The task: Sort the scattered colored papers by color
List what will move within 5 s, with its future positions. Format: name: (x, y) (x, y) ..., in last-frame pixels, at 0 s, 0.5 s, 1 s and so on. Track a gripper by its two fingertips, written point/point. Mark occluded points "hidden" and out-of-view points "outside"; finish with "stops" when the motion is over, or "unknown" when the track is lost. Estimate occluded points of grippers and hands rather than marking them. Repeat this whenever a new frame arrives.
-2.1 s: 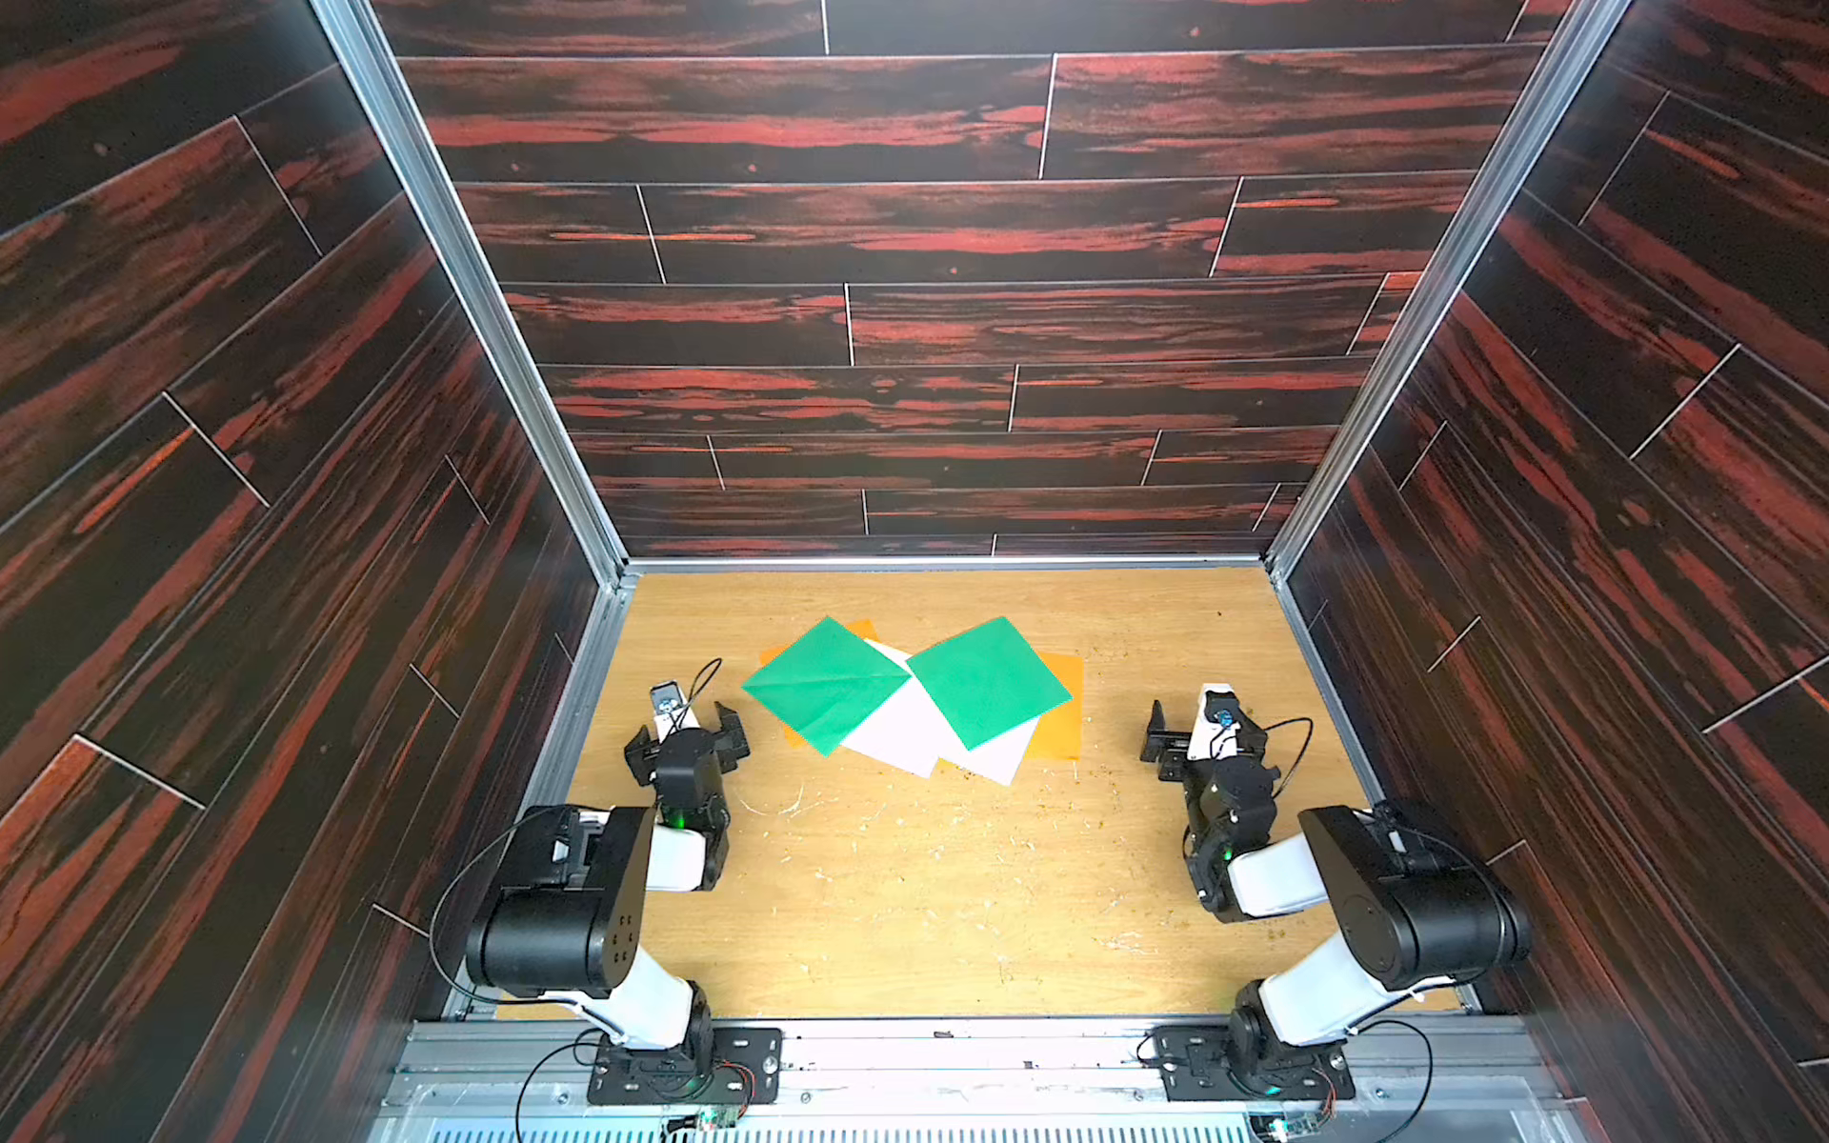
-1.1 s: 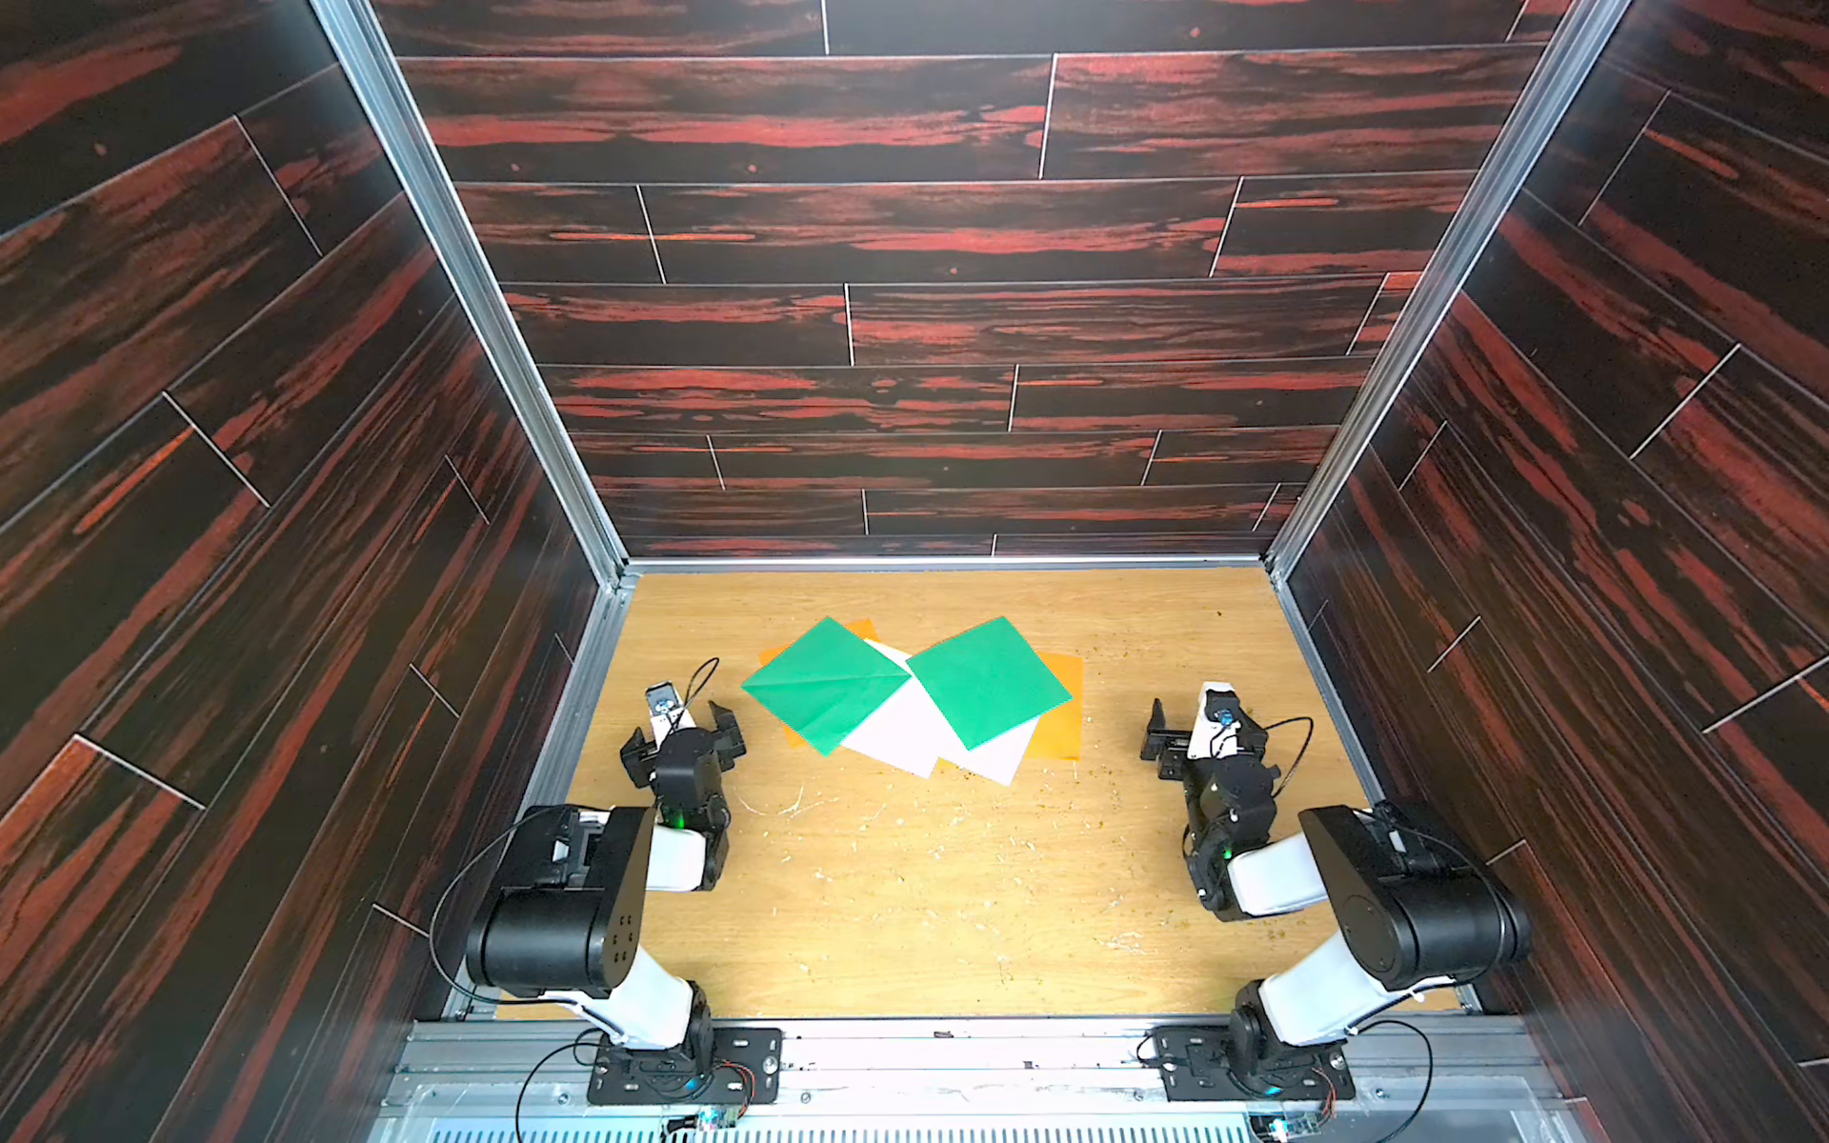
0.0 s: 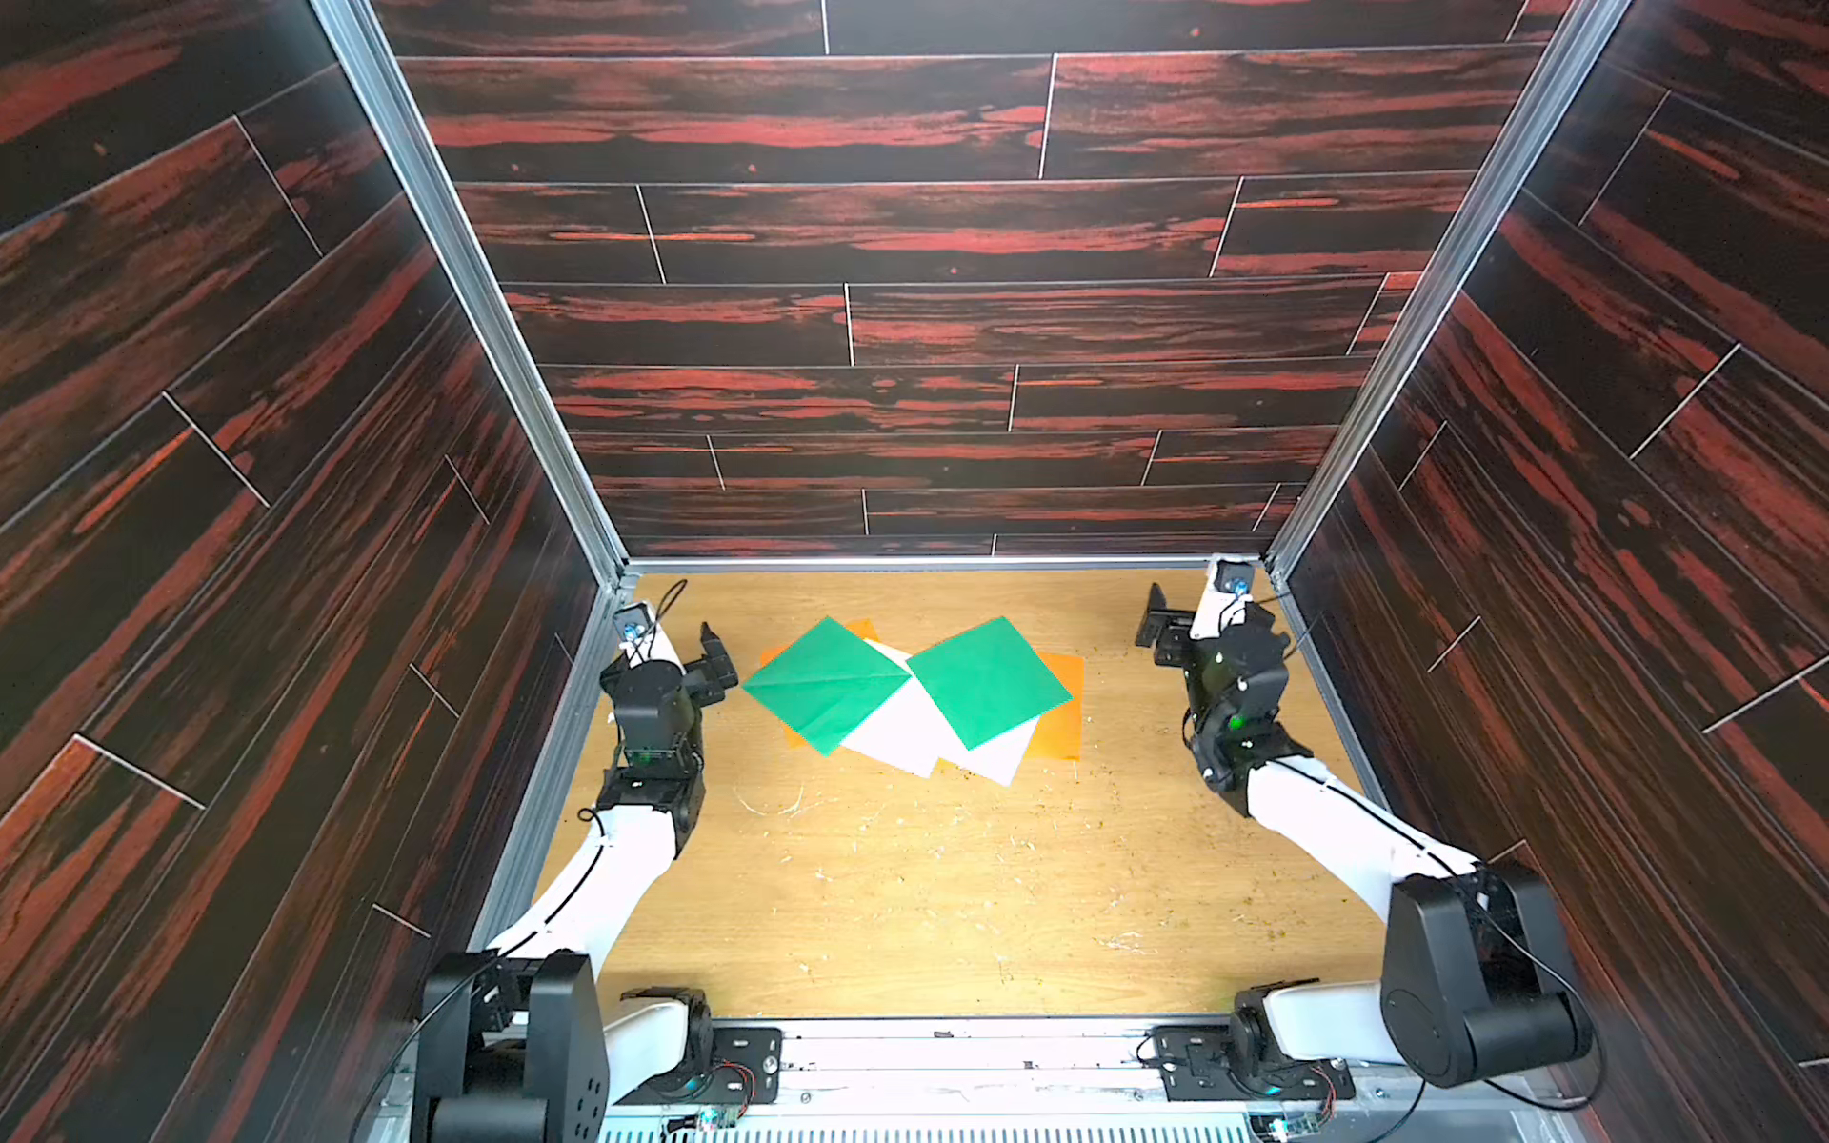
robot's left gripper: (636, 650)/(705, 630) (741, 669)/(765, 660) (750, 697)/(777, 686) (734, 715)/(775, 699) (751, 704)/(780, 691) (767, 718)/(791, 701) (770, 706)/(792, 685) (760, 714)/(783, 692) (771, 696)/(779, 688) (775, 693)/(775, 692) (754, 731)/(754, 731)
robot's right gripper: (1153, 589)/(1230, 594) (1075, 624)/(1109, 620) (1030, 677)/(1075, 667) (1010, 717)/(1066, 703) (1008, 723)/(1066, 707) (1011, 723)/(1070, 707) (1020, 727)/(1081, 712) (1020, 731)/(1081, 716) (1017, 730)/(1077, 715) (1015, 730)/(1076, 715) (991, 737)/(1048, 719)

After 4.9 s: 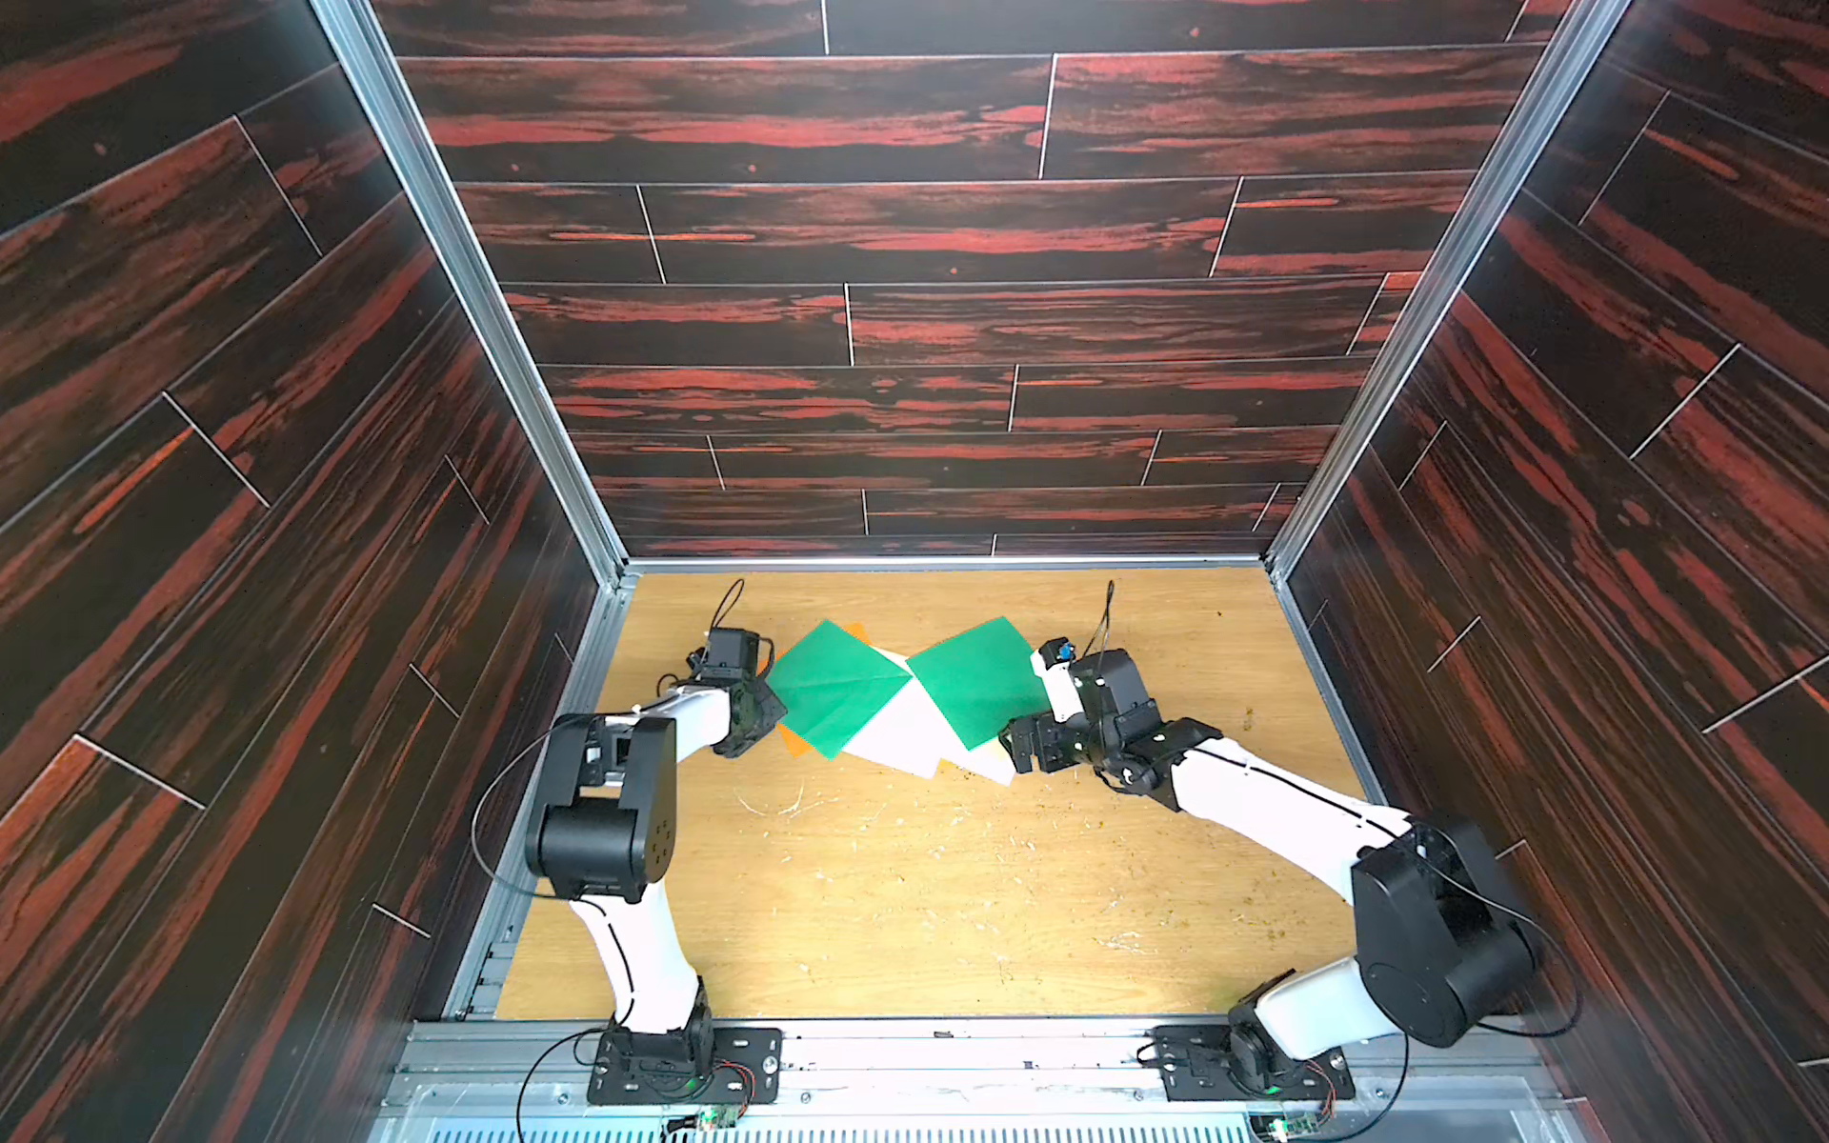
robot's left gripper: (758, 722)/(758, 722) (739, 729)/(757, 714) (747, 727)/(768, 708) (748, 718)/(770, 698) (749, 722)/(771, 701) (755, 715)/(777, 695) (764, 694)/(784, 673) (771, 688)/(788, 668) (777, 688)/(788, 674) (777, 689)/(787, 678) (774, 690)/(778, 688)
robot's right gripper: (1000, 736)/(1058, 720) (914, 707)/(962, 685) (854, 668)/(870, 661) (845, 685)/(867, 677) stops

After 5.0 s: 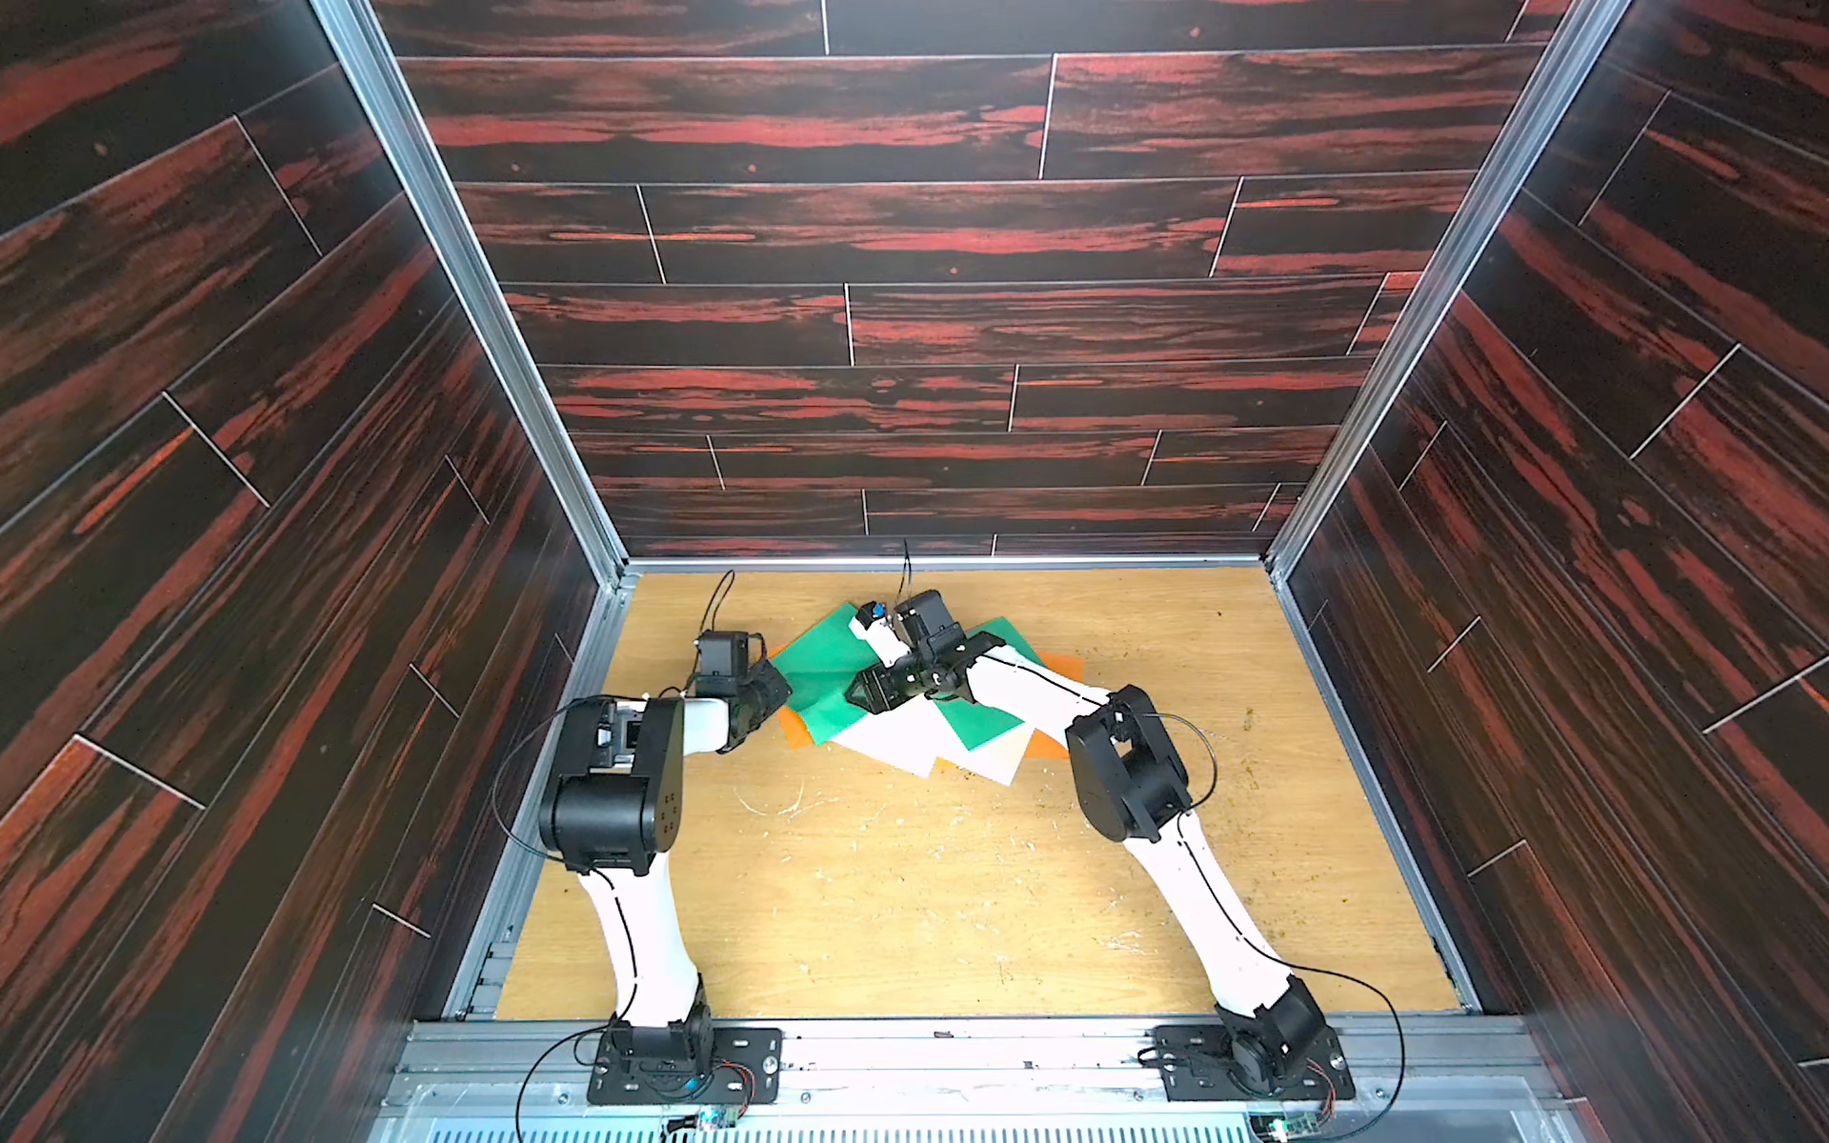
robot's left gripper: (774, 690)/(778, 688) (775, 691)/(775, 690) (768, 669)/(768, 669) (777, 699)/(787, 690) (807, 714)/(819, 703) (813, 730)/(825, 718) (818, 722)/(831, 709) (821, 714)/(833, 700) (824, 699)/(837, 683) (821, 693)/(833, 678) (824, 684)/(824, 684)

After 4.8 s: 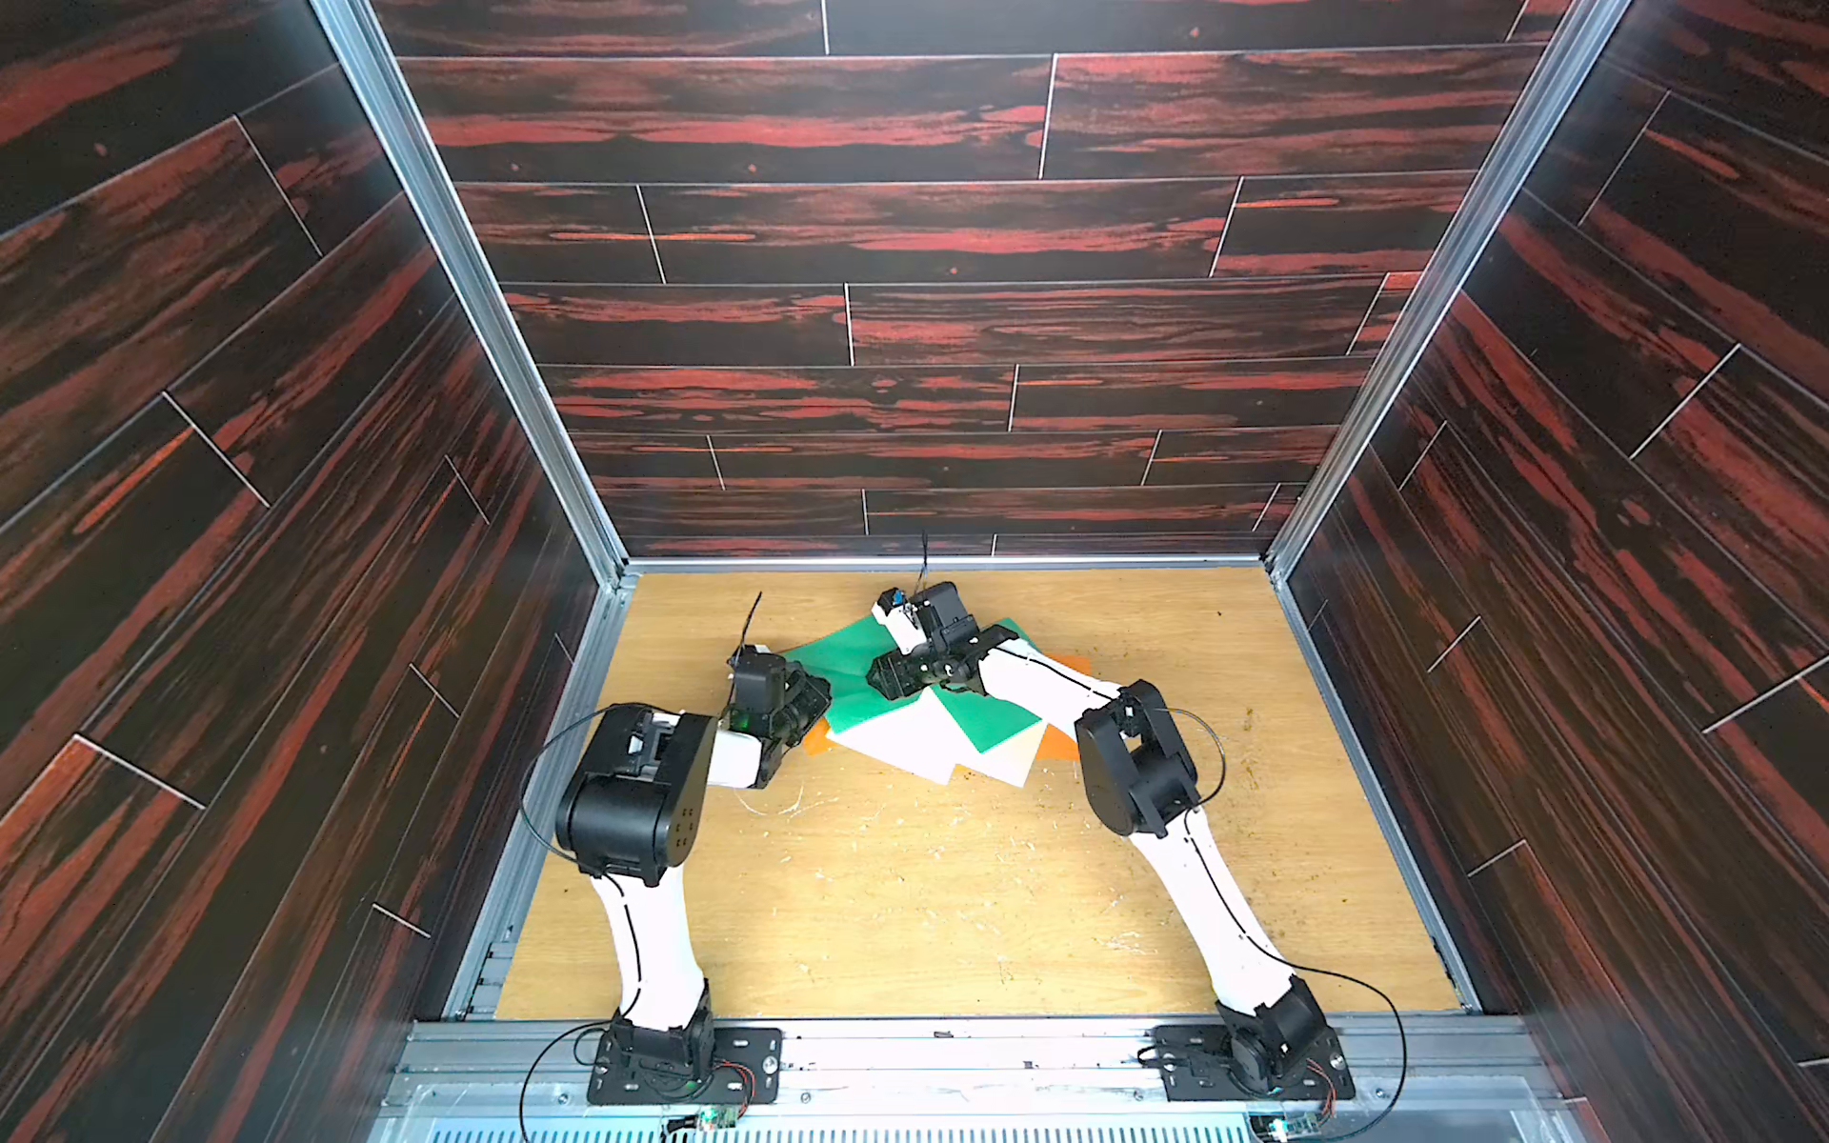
green paper sheet: (860, 674) (855, 669) (848, 660) (825, 702) (794, 798) (776, 844) (765, 845) (795, 832) stops
robot's left gripper: (823, 689)/(827, 684) (826, 677)/(826, 677) (828, 656)/(829, 655) (809, 663)/(810, 663) (763, 808)/(763, 807) (713, 830)/(714, 830) (699, 821)/(707, 819) (681, 825)/(714, 821) (720, 781)/(758, 766) (824, 699)/(850, 679) (902, 666)/(919, 643)
robot's right gripper: (870, 679)/(901, 664) (874, 683)/(907, 667) (889, 618)/(930, 598) (920, 665)/(963, 647) (923, 669)/(967, 652) (922, 674)/(964, 657) (923, 677)/(965, 660) (922, 683)/(964, 665) (925, 683)/(967, 666) (962, 669)/(1003, 662) (989, 668)/(1026, 668)

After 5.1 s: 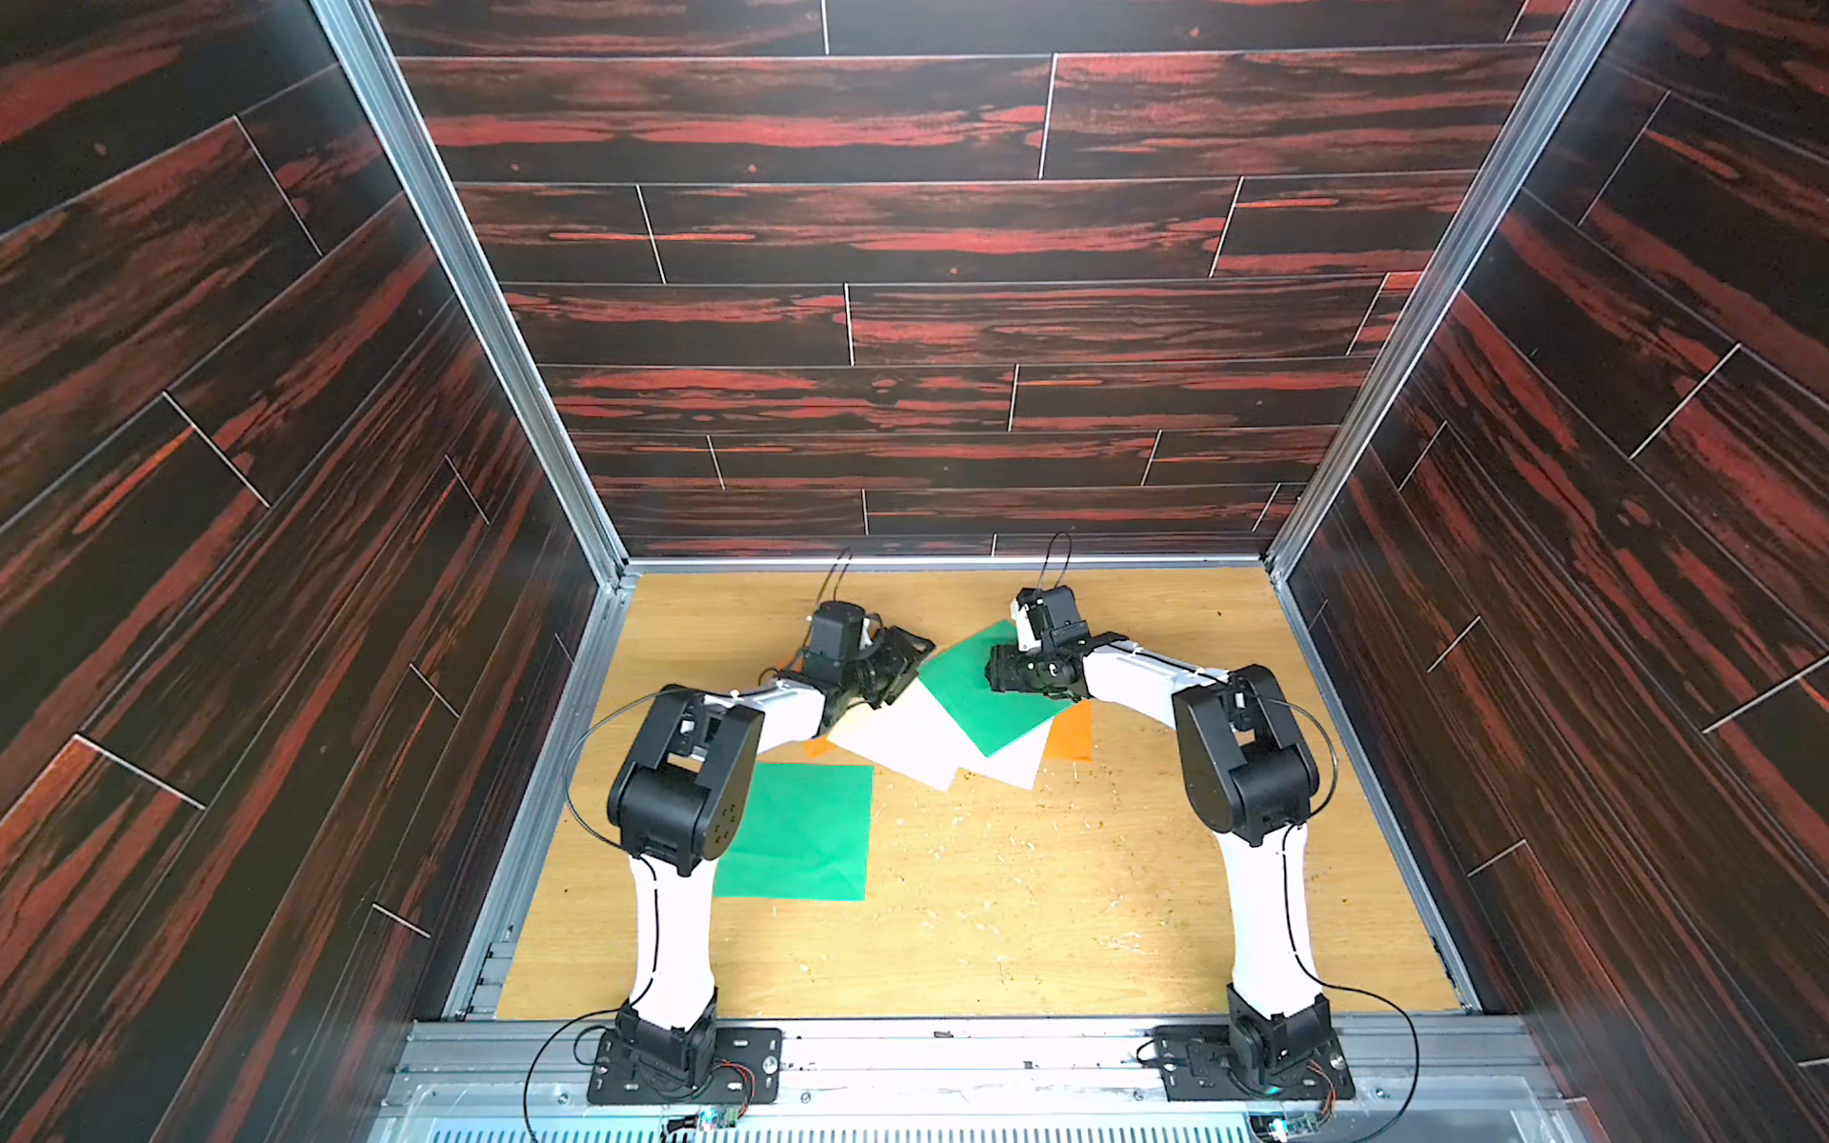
robot's left gripper: (916, 669)/(932, 645) (936, 691)/(952, 664) (941, 706)/(959, 680) (954, 714)/(975, 688) (958, 712)/(980, 685) (961, 693)/(979, 667) (971, 681)/(987, 657) (967, 693)/(986, 672) (953, 687)/(974, 665) stops

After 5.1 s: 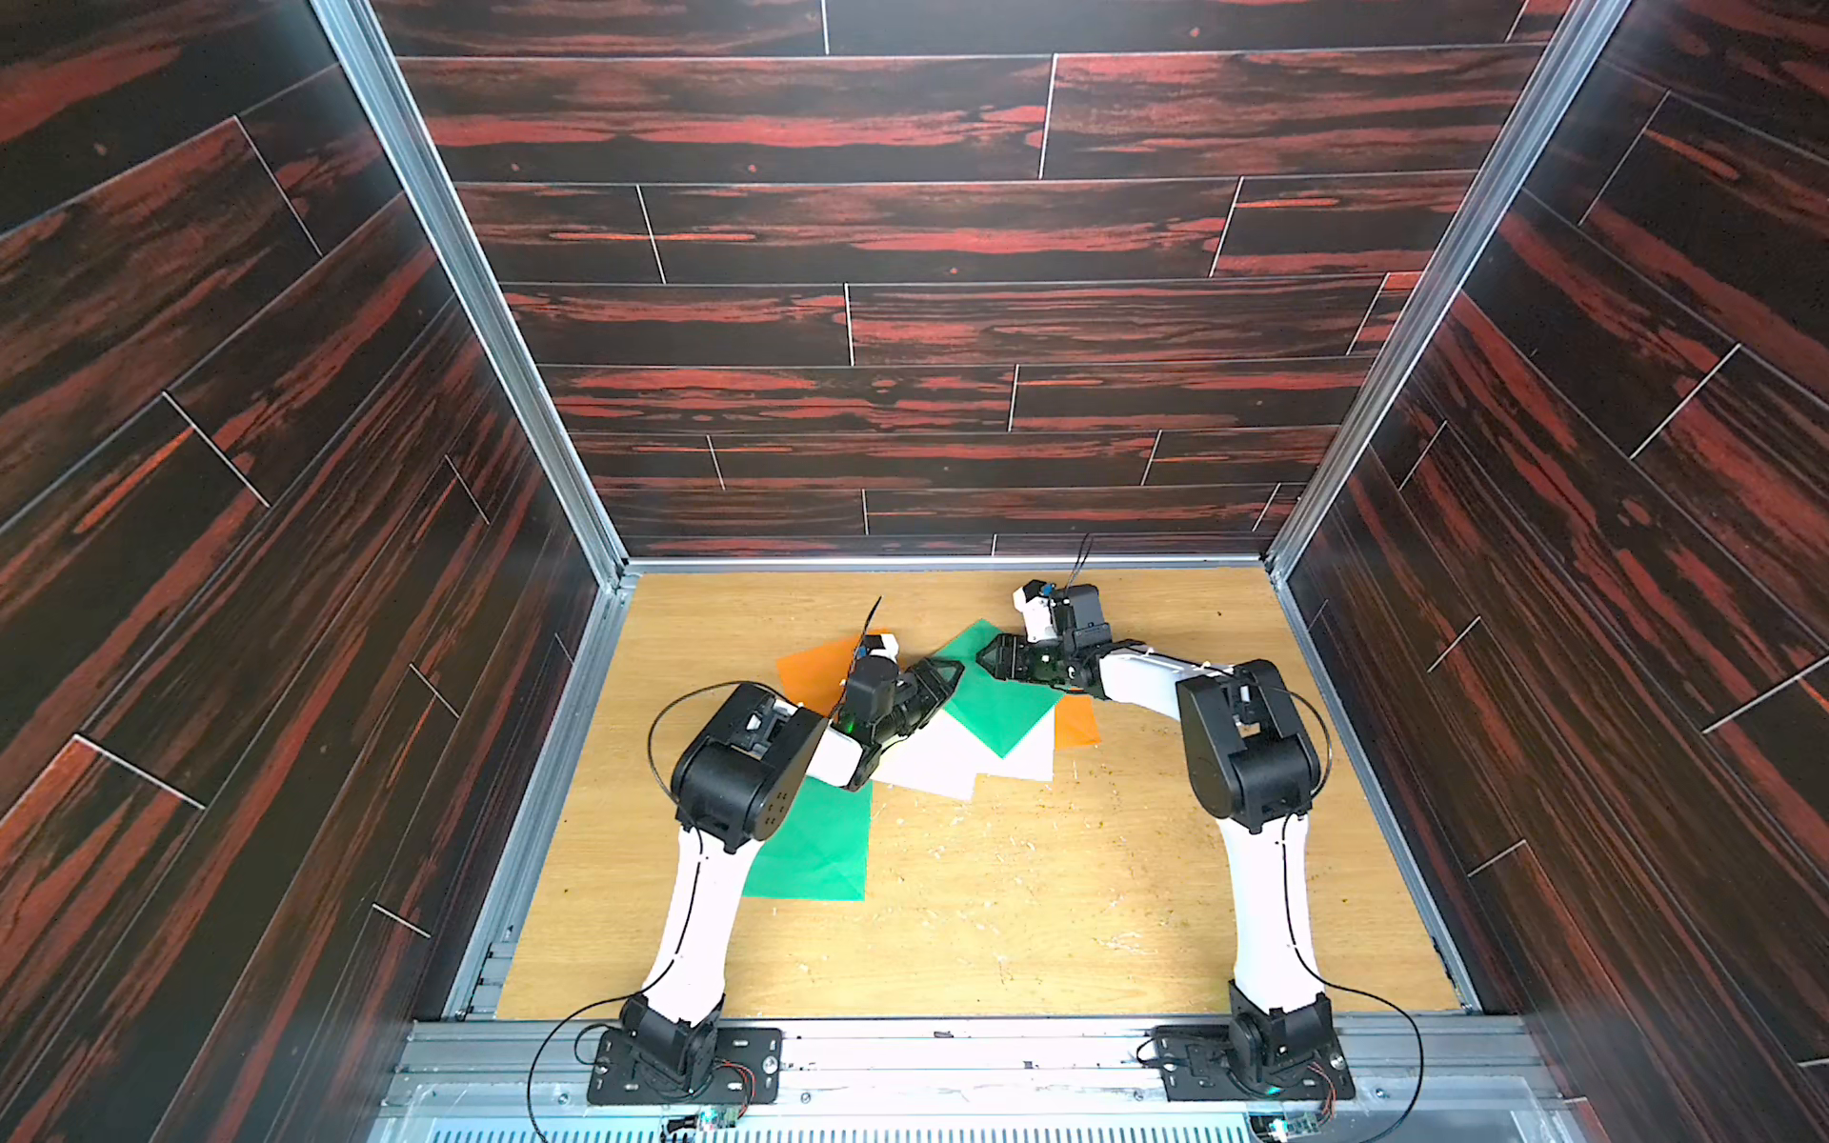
robot's left gripper: (945, 686)/(962, 666) (958, 687)/(969, 673) (965, 692)/(978, 677) (969, 695)/(969, 694) (969, 700)/(969, 700) (959, 712)/(972, 704) (964, 705)/(981, 693) (962, 702)/(979, 688) (969, 679)/(981, 666) (969, 689)/(982, 675) (973, 689)/(977, 686)

